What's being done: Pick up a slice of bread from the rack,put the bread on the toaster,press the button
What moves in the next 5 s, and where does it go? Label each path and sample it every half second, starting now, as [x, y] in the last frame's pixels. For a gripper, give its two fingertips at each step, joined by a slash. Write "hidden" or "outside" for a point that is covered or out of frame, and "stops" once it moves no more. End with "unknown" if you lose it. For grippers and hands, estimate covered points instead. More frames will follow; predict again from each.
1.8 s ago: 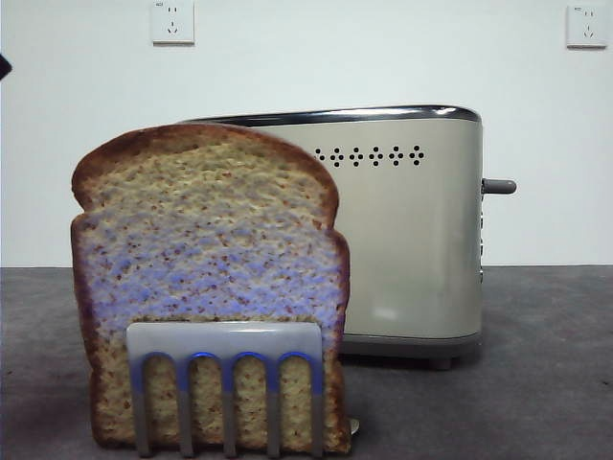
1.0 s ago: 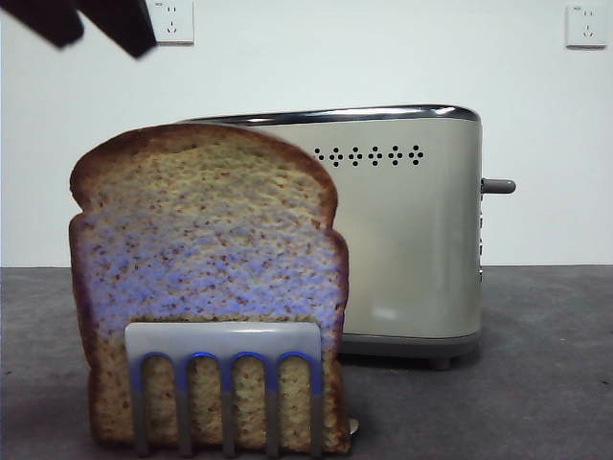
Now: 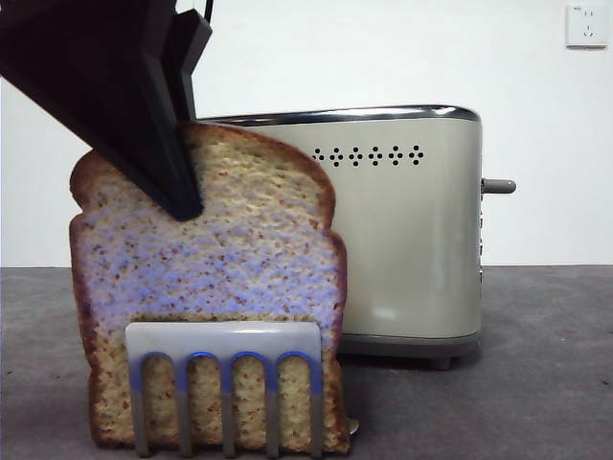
slice of bread: [210, 287] [253, 111] [274, 0] [284, 3] [313, 22] [313, 55] [313, 94] [316, 117] [316, 123] [313, 129] [311, 132]
left gripper: [189, 213]/[199, 203] outside outside outside outside [297, 30]/[301, 29] [301, 55]/[304, 54] [305, 80]/[309, 78] [306, 85]/[309, 83] outside outside

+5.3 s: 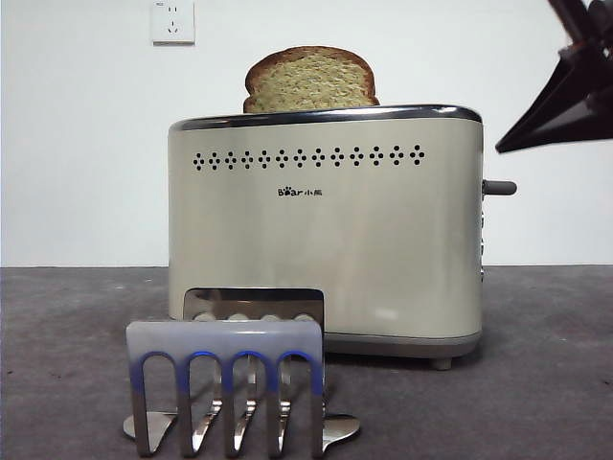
slice of bread: [311, 132] [312, 155] [312, 187] hidden hidden hidden [314, 155] stops
gray toaster lever: [499, 188] [499, 209] [498, 240] [498, 257] [498, 258] [498, 257] [498, 211] [499, 194] stops
right gripper: [496, 147]/[500, 150] [487, 195]/[491, 199] [499, 227]/[502, 231] [492, 242]/[496, 247] [493, 244]/[497, 248] [495, 243]/[499, 247] [494, 197]/[497, 201] [521, 92]/[526, 95] outside outside outside

